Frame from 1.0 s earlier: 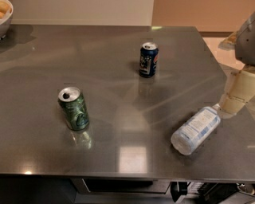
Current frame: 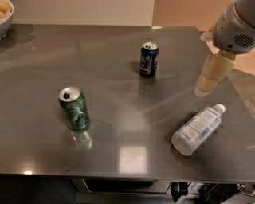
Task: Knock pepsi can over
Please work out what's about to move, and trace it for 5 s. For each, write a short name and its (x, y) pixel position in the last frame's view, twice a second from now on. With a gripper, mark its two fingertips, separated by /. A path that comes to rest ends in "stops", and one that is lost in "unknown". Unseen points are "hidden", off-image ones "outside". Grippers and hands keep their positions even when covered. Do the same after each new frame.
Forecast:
blue Pepsi can: (149, 60) (149, 60) (149, 60) (149, 60) (149, 60) (149, 60) (149, 60) (149, 60) (149, 60) (152, 58) (157, 54)
robot gripper: (200, 94)/(202, 38) (182, 81)/(189, 35) (169, 71)/(178, 34) (162, 67)/(173, 35) (155, 65)/(167, 36) (152, 66)/(163, 37) (149, 67)/(160, 38) (147, 65)/(156, 42) (145, 59)/(150, 47) (149, 57)/(153, 45) (155, 53)/(157, 40)

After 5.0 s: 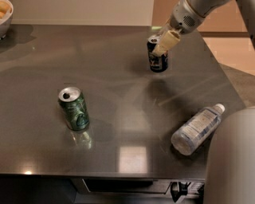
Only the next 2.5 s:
blue Pepsi can: (157, 54) (162, 53) (164, 54) (163, 63) (161, 75) (158, 81)
robot gripper: (155, 53)/(157, 40) (160, 53)/(158, 39) (163, 57)/(158, 41) (163, 66)/(155, 49) (161, 78)/(152, 60) (159, 86)/(148, 67)

